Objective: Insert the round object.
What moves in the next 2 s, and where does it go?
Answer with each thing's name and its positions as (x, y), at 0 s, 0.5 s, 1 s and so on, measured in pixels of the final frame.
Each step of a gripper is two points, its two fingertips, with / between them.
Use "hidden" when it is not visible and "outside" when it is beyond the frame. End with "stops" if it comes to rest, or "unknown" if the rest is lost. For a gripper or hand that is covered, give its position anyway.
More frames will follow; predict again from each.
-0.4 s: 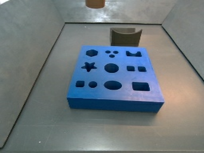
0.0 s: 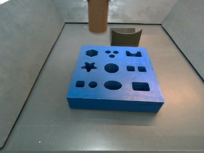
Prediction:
brown cylinder: (98, 15) (110, 30) (112, 50) (114, 57) (116, 65)
blue block with shaped holes: (115, 80) (115, 80) (115, 80) (117, 79) (119, 79)
robot gripper: (87, 1)/(109, 2) (99, 31)/(121, 32) (102, 50)/(121, 51) (105, 58)/(123, 59) (108, 66)/(125, 67)

